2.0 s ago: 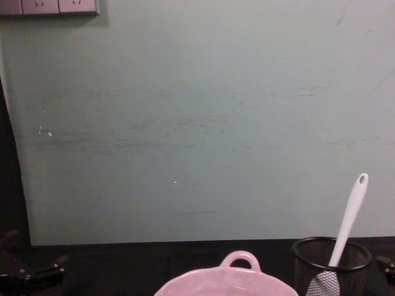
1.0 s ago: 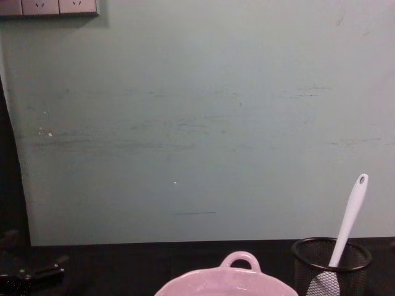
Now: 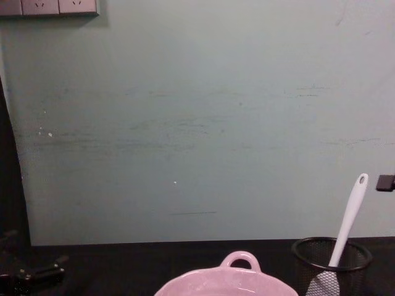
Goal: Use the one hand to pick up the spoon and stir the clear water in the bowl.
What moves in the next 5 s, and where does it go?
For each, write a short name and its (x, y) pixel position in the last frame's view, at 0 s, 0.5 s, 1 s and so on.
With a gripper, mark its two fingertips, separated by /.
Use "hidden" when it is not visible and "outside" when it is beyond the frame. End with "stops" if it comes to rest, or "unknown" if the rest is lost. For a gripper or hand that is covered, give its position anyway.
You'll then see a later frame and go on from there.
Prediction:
white silicone spatula spoon: (339, 248) (339, 248) (339, 248) (339, 248) (339, 248) (338, 247) (356, 205) (324, 153) (262, 156) (230, 222) (215, 258)
robot's right gripper: (382, 183)/outside (348, 187)/(376, 211) (336, 191)/(365, 212) (339, 192)/(361, 208) (346, 197)/(356, 204) (351, 199)/(355, 202) (357, 153)/(361, 152) (330, 92)/(333, 91) (251, 88)/(255, 88) (234, 164)/(238, 162) (211, 209)/(215, 206)

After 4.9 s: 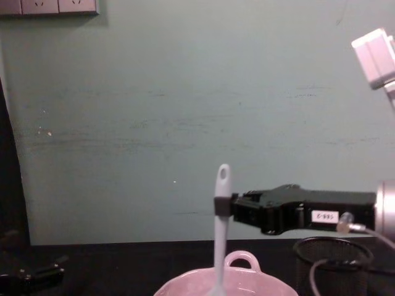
white silicone spatula spoon: (219, 258) (199, 258) (234, 250) (252, 251) (245, 262) (216, 265) (216, 245) (247, 239) (239, 240) (220, 242) (236, 232)
robot's right gripper: (221, 203)/(225, 200) (190, 204)/(194, 201) (223, 186)/(227, 183) (255, 197)/(259, 194) (264, 199)/(268, 196) (214, 212)/(218, 209) (207, 189)/(212, 187) (245, 184)/(250, 181) (226, 202)/(231, 199) (193, 195)/(199, 192) (230, 180)/(235, 178)

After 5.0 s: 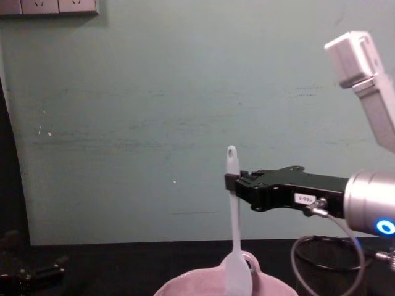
white silicone spatula spoon: (236, 232) (231, 258) (199, 244) (244, 233) (229, 257) (206, 249) (239, 243) (236, 244) (201, 247) (222, 249) (243, 249)
robot's right gripper: (230, 180)/(235, 178) (226, 200)/(231, 197) (197, 187)/(202, 185) (240, 173)/(245, 171) (231, 203)/(237, 201) (190, 193)/(196, 191) (238, 182)/(243, 179) (232, 204)/(237, 202) (184, 197)/(190, 195) (224, 176)/(230, 174) (239, 197)/(244, 194)

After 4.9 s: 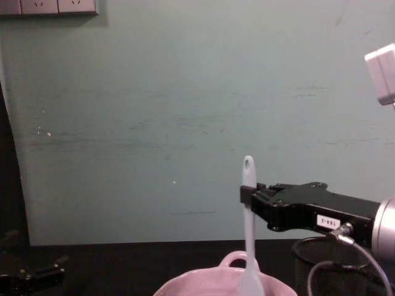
white silicone spatula spoon: (250, 250) (213, 245) (221, 236) (237, 250) (206, 262) (214, 244) (247, 249) (216, 257) (198, 259) (228, 239) (243, 222)
robot's right gripper: (246, 191)/(252, 189) (197, 194)/(203, 192) (218, 179)/(223, 177) (249, 189)/(254, 187) (202, 202)/(208, 200) (211, 188)/(217, 186) (244, 195)/(250, 192) (218, 211)/(224, 208) (187, 200)/(193, 198) (223, 184)/(229, 182) (241, 176)/(246, 174)

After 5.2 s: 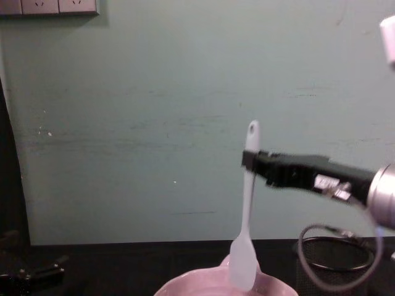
white silicone spatula spoon: (246, 214) (305, 153) (349, 181) (341, 216) (338, 239) (337, 248) stops
robot's right gripper: (249, 153)/(255, 153) (321, 90)/(326, 92) (366, 122)/(371, 124) (355, 159)/(360, 162) (350, 181)/(355, 184) (348, 194)/(352, 196) (347, 195)/(352, 197) (337, 191)/(357, 200) (331, 192)/(365, 205) (365, 200)/outside outside

